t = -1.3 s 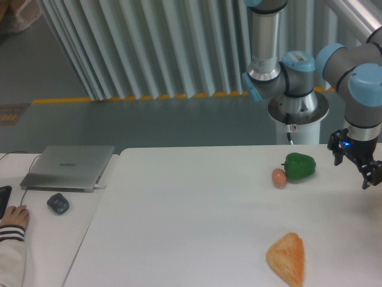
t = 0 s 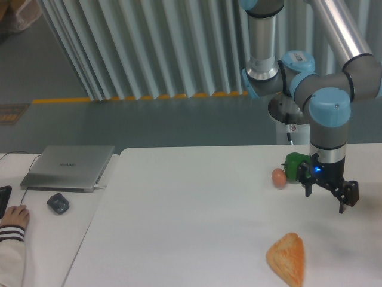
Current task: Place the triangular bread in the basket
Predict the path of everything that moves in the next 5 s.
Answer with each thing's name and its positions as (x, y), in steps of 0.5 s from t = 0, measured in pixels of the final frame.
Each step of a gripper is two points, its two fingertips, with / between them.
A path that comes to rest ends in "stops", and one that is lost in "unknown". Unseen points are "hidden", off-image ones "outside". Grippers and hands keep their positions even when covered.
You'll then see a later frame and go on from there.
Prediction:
triangular bread: (288, 258) (288, 258) (288, 258) (288, 258) (288, 258) (288, 258) (289, 259) (290, 261) (301, 250) hidden hidden
gripper: (342, 211)/(310, 196) (333, 219)/(298, 209) (313, 232)/(280, 221) (301, 240)/(270, 227) (302, 248)/(270, 235) (317, 251)/(284, 239) (314, 253)/(282, 241) (297, 249)/(297, 249) (306, 238)/(306, 238) (334, 208)/(334, 208) outside

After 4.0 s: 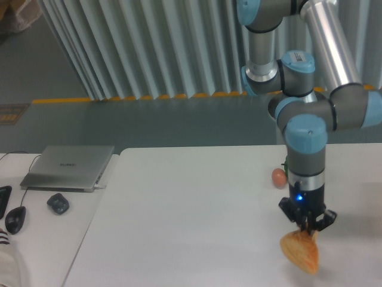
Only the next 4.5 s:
gripper: (306, 238)/(306, 238) (334, 208)/(334, 208) outside outside outside outside outside outside outside outside/(374, 172)

